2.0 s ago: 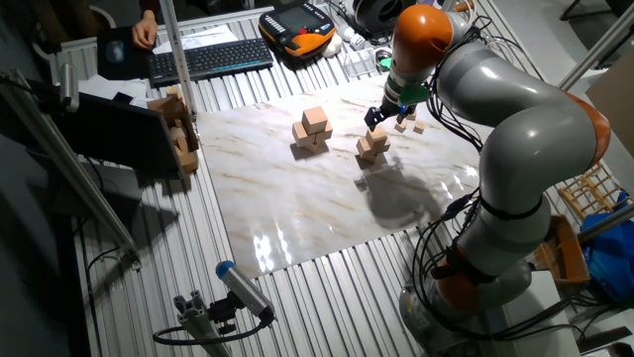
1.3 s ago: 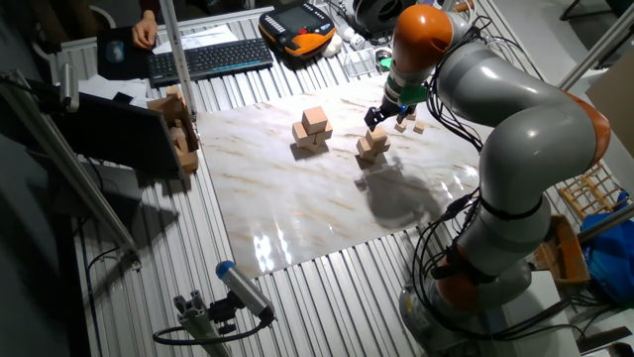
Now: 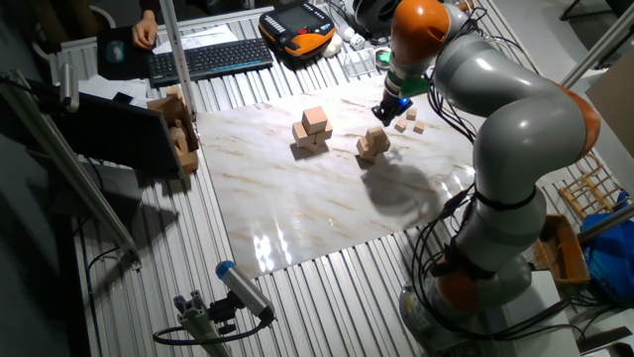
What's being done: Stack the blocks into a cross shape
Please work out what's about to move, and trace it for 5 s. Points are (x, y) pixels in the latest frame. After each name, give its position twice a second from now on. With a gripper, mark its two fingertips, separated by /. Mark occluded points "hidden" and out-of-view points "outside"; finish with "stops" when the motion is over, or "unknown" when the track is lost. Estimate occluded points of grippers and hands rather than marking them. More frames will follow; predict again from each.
gripper: (383, 124)/(386, 123) (389, 121)/(389, 121) (394, 123)/(394, 123) (402, 119)/(402, 119) (404, 118)/(404, 118) (404, 118)/(404, 118) (403, 118)/(403, 118) (403, 119)/(403, 119) (403, 123)/(403, 123) (405, 120)/(405, 120) (408, 116)/(408, 116)

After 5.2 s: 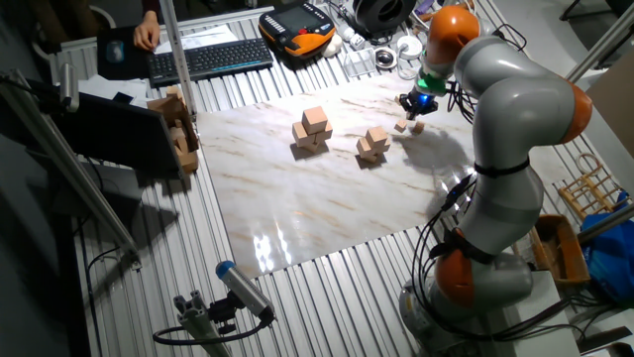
gripper: (408, 117)/(408, 117) (408, 117)/(408, 117) (408, 117)/(408, 117) (404, 118)/(404, 118) (407, 113)/(407, 113) (407, 113)/(407, 113) (407, 113)/(407, 113) (407, 113)/(407, 113) (405, 115)/(405, 115) (398, 120)/(398, 120) (394, 125)/(394, 125)

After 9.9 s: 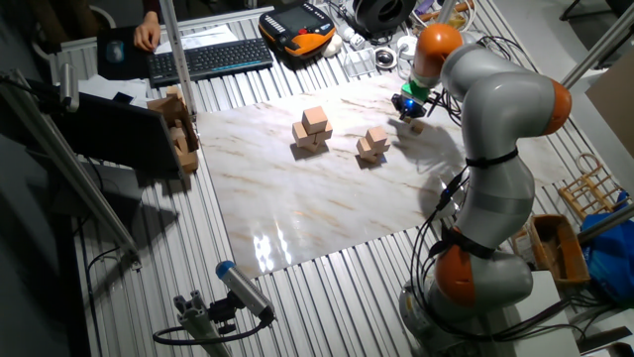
gripper: (400, 117)/(400, 117) (398, 113)/(398, 113) (398, 113)/(398, 113) (400, 114)/(400, 114) (401, 114)/(401, 114) (401, 114)/(401, 114) (402, 113)/(402, 113) (400, 110)/(400, 110) (400, 110)/(400, 110) (402, 109)/(402, 109) (410, 107)/(410, 107)

